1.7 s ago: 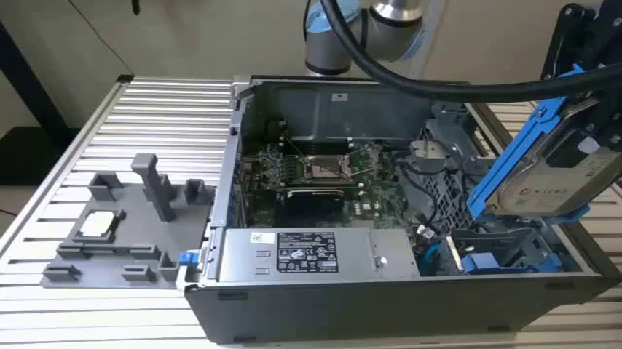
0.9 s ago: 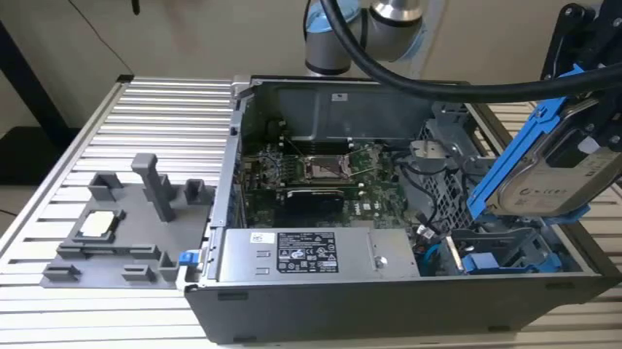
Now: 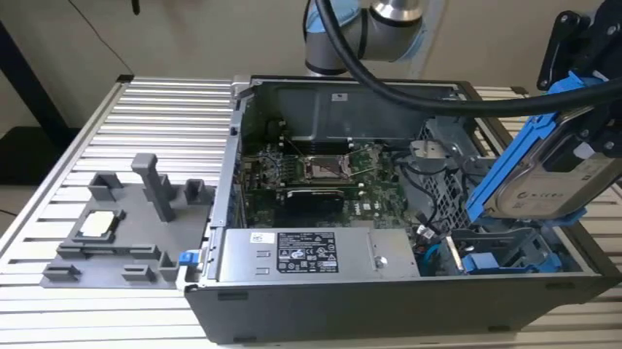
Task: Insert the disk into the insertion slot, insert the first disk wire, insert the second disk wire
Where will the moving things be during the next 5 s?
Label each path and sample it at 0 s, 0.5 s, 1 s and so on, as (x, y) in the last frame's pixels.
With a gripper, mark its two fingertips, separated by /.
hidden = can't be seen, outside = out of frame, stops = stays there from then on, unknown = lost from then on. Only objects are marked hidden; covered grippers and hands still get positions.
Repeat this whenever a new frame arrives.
hard disk in blue caddy: (559, 158) (557, 161) (555, 166) (552, 171) (547, 175) (543, 180) (538, 184) (533, 189) (531, 192) (530, 195) (528, 201)
gripper: (540, 147)/(556, 166) (538, 151)/(553, 170) (535, 156)/(551, 175) (533, 161)/(549, 179) (528, 168)/(543, 186) (523, 173)/(538, 191) (521, 176)/(535, 195) (517, 178)/(530, 196) (517, 179)/(530, 198) (516, 183)/(529, 201) (515, 188)/(527, 206)

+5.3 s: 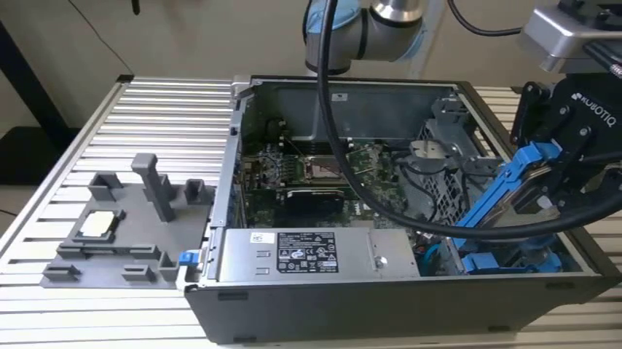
hard disk in blue caddy: (527, 204) (522, 209) (517, 214) (512, 219) (508, 224) (504, 229) (503, 231) (502, 233) (497, 242) (494, 252) (494, 252)
gripper: (515, 190)/(527, 208) (514, 192)/(527, 211) (511, 197)/(523, 215) (507, 202)/(518, 220) (503, 207)/(514, 225) (499, 212)/(510, 230) (496, 216)/(506, 234) (496, 216)/(506, 234) (494, 212)/(509, 238) (498, 205)/(515, 234) (507, 192)/(526, 222)

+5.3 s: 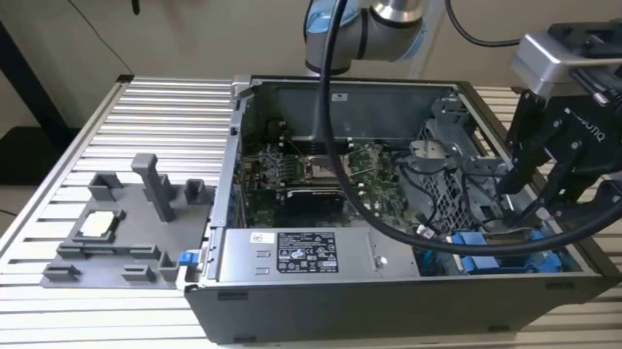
gripper: (509, 190)/(528, 219) (513, 181)/(530, 210) (516, 173)/(533, 202) (515, 175)/(532, 204) (519, 175)/(537, 204) (521, 173)/(539, 201) (518, 170)/(535, 199) (517, 171)/(534, 200) (518, 173)/(533, 198) (522, 181)/(527, 189) (522, 181)/(527, 189)

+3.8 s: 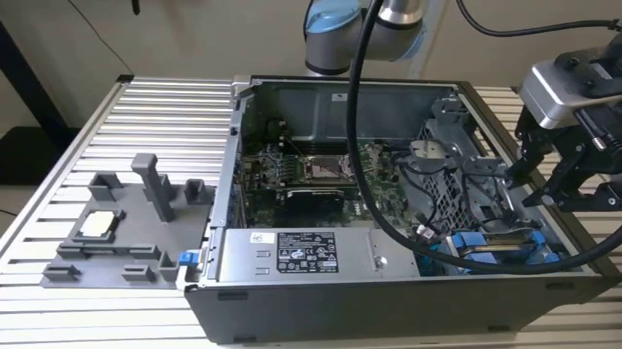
gripper: (517, 172)/(534, 199) (520, 178)/(529, 193) (522, 182)/(527, 189) (522, 181)/(527, 188) (524, 189)/(529, 196) (525, 195)/(529, 202) (524, 199)/(529, 206) (521, 202)/(525, 209) (521, 207)/(526, 214) (520, 209)/(525, 216) (523, 216)/(528, 222)

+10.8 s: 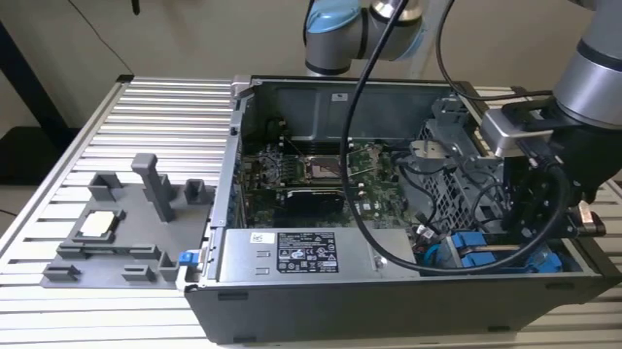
gripper: (513, 226)/(520, 237) (521, 217)/(529, 228) (528, 208)/(536, 220) (523, 202)/(531, 213) (524, 191)/(532, 203) (529, 185)/(537, 197) (527, 185)/(534, 197) (518, 178)/(525, 190) (512, 168)/(518, 180) (509, 162)/(514, 174) (505, 162)/(510, 174)

